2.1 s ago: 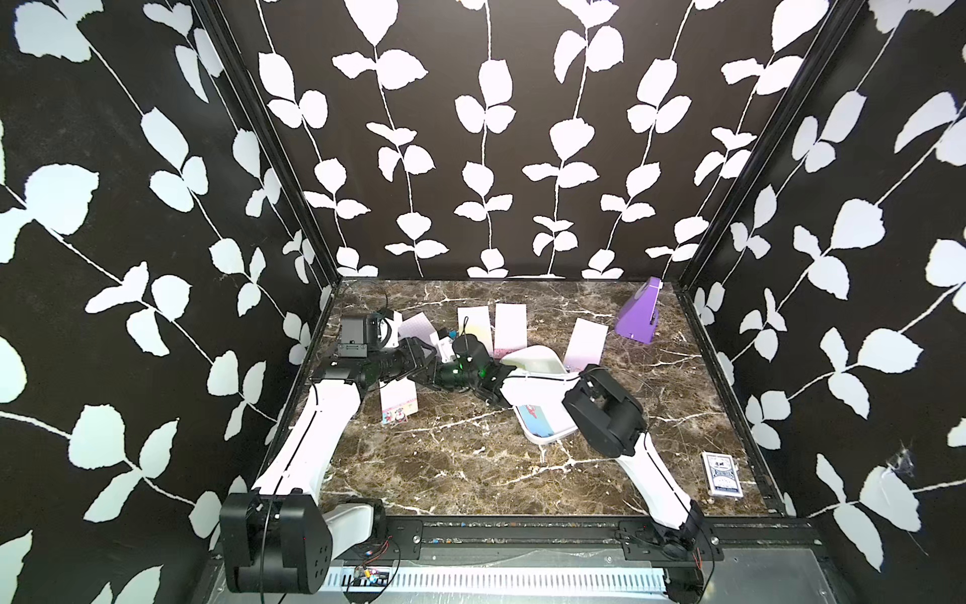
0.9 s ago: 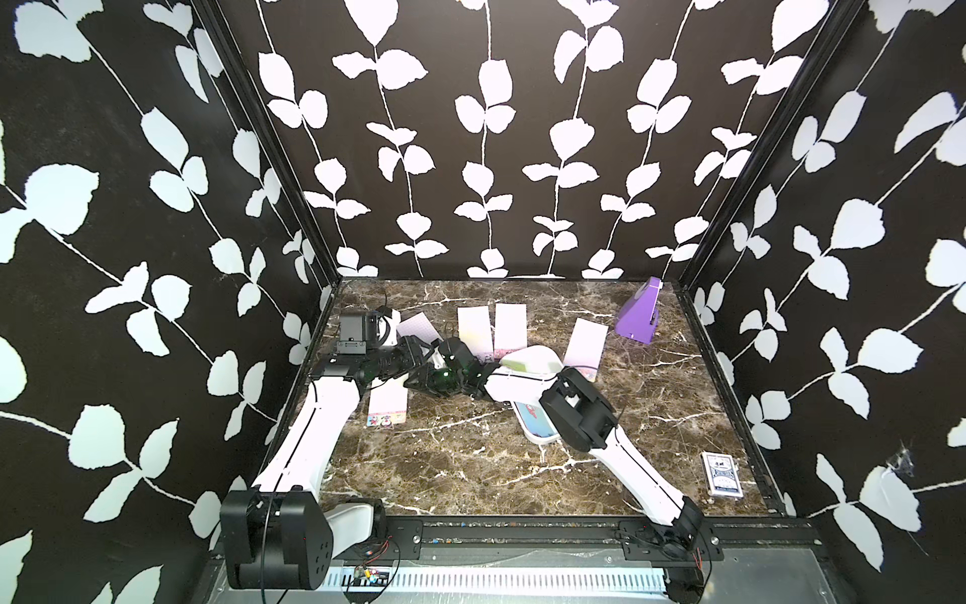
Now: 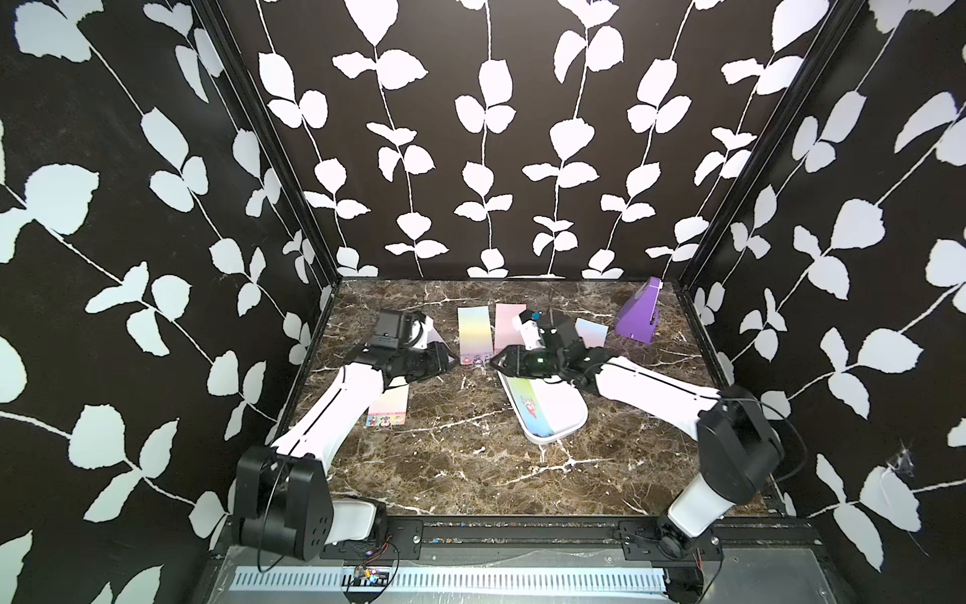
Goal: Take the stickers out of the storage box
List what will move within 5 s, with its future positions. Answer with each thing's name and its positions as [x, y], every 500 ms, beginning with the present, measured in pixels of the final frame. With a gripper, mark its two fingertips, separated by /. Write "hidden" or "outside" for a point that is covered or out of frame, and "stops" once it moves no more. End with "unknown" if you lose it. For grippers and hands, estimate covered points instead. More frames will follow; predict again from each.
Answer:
robot's left gripper: [444, 366]/[458, 361] [485, 373]/[499, 370] [494, 356]/[507, 352] stops
robot's right gripper: [489, 363]/[502, 365] [531, 390]/[550, 391] [524, 401]/[545, 403] [522, 398]/[541, 401] [521, 398]/[541, 401] [521, 398]/[541, 402] [521, 399]/[542, 402] [521, 399]/[542, 402] [517, 395]/[535, 400] [512, 389]/[526, 397] [510, 386]/[523, 395]

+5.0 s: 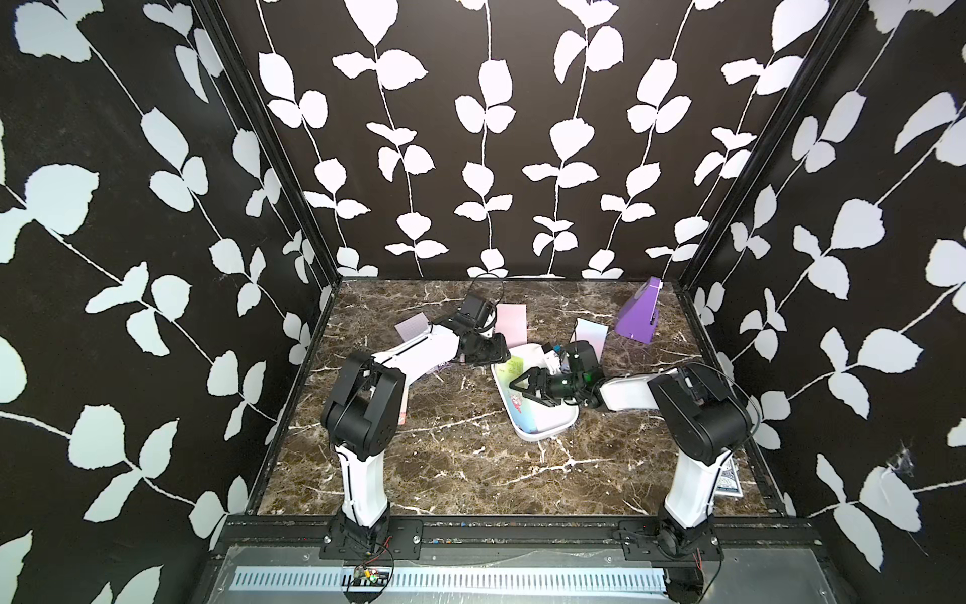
green and blue sticker sheet: [519, 396] [519, 396] [519, 395] [520, 394] [528, 392] [531, 389] [529, 385] [522, 382] [522, 379] [525, 374] [529, 371]
robot's right gripper: [510, 386]/[523, 395] [510, 387]/[522, 395] [510, 386]/[522, 395] [511, 387]/[524, 395] [524, 380]/[539, 388] [519, 377]/[534, 384] [518, 372]/[530, 379] [523, 373]/[527, 375] [527, 372]/[527, 373] [534, 361]/[535, 362] [546, 353]/[546, 353]

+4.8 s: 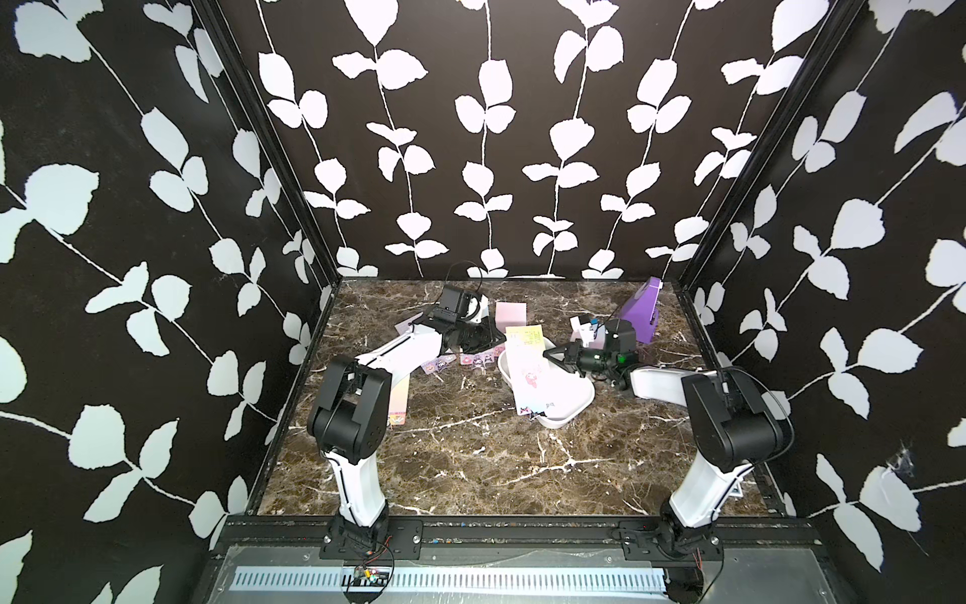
robot's left gripper: [504, 340]/[506, 339] [506, 346]/[510, 344] [508, 347]/[514, 344] [513, 348]/[521, 343] [511, 351]/[519, 346] [514, 354]/[522, 349] [522, 350]/[523, 350] [522, 349]/[523, 349] [526, 351]/[526, 351] [528, 342]/[529, 342] [525, 336]/[525, 336]
robot's right gripper: [544, 354]/[544, 354] [545, 351]/[546, 351] [548, 345]/[548, 345] [548, 347]/[549, 348] [548, 348]/[548, 349] [548, 349]/[548, 349] [548, 349]/[548, 349] [546, 349]/[546, 349] [551, 351]/[551, 352] [556, 340]/[559, 343] [560, 348]/[565, 352]

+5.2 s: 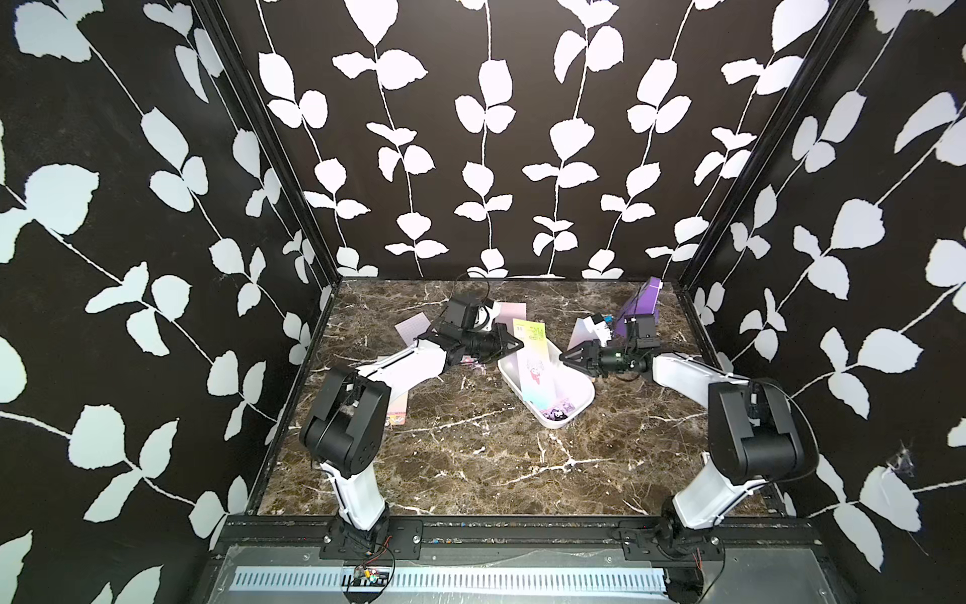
green and blue sticker sheet: [536, 365] [494, 387] [477, 418] [466, 424] stops
robot's left gripper: [521, 345]/[521, 345] [482, 369]/[482, 369] [466, 399]/[466, 399] [452, 408]/[453, 408] [442, 409]/[452, 405] [440, 401]/[451, 397] [461, 377]/[471, 374] [476, 369]/[487, 366] [483, 374]/[494, 371] [495, 385]/[506, 383] [496, 385]/[508, 383]
robot's right gripper: [559, 357]/[564, 362] [561, 362]/[566, 366] [562, 369]/[567, 373] [562, 373]/[568, 377] [563, 376]/[569, 380] [564, 380]/[571, 384] [557, 379]/[567, 380] [552, 384]/[565, 384] [545, 380]/[560, 378] stops

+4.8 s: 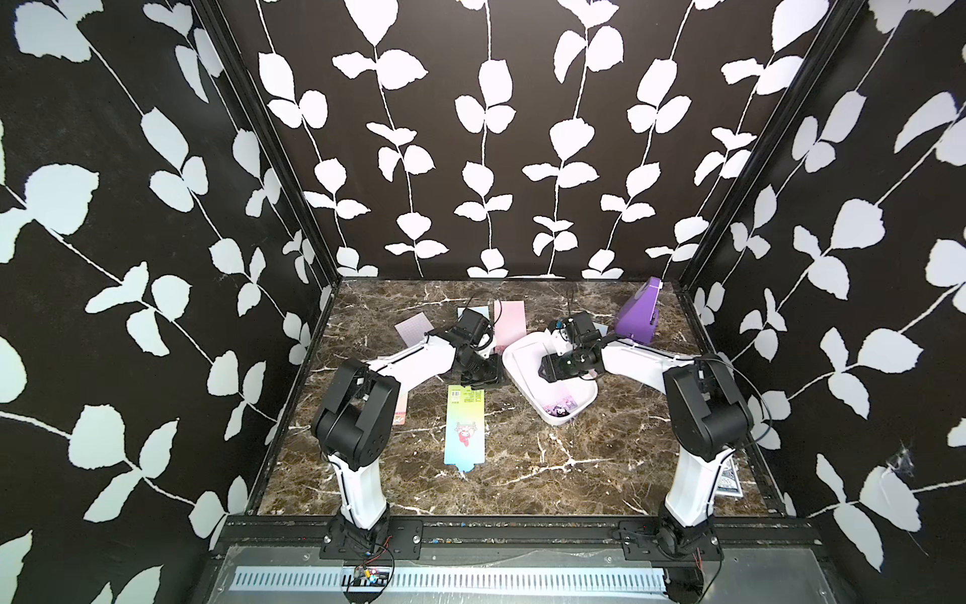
robot's left gripper: [496, 386]/[508, 383] [498, 383]/[510, 381] [500, 384]/[512, 382] [502, 382]/[514, 380] [502, 388]/[513, 386] [498, 375]/[510, 373] [498, 352]/[509, 349] [495, 346]/[506, 344] [497, 343]/[507, 341] stops
robot's right gripper: [539, 374]/[556, 370] [537, 377]/[555, 373] [541, 375]/[561, 370] [537, 382]/[561, 377] [516, 373]/[536, 373] stops

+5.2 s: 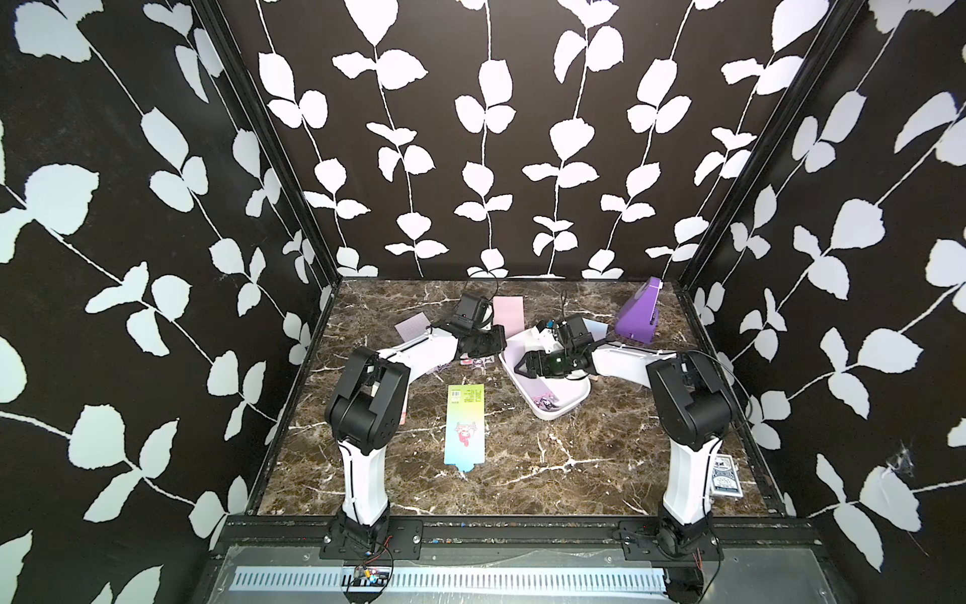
lilac sticker sheet: [531, 377] [533, 376] [530, 367] [534, 375] [532, 406] [530, 412] [529, 412] [532, 411] [549, 403] [592, 402] [614, 409]
robot's left gripper: [505, 345]/[505, 345] [511, 341]/[511, 340] [514, 329]/[515, 329] [520, 333]/[521, 333] [516, 361]/[516, 361] [512, 364]/[512, 364] [509, 365]/[509, 365] [505, 365]/[505, 365] [496, 368]/[504, 363] [484, 363]/[494, 358] [462, 366]/[471, 360]
robot's right gripper: [515, 371]/[534, 372] [527, 376]/[548, 377] [543, 365]/[564, 364] [551, 385]/[569, 386] [546, 395]/[555, 400] [539, 393]/[543, 396] [537, 397]/[538, 397] [536, 395]/[536, 396] [548, 390]/[548, 391] [609, 386]/[609, 387] [632, 411]/[633, 412]

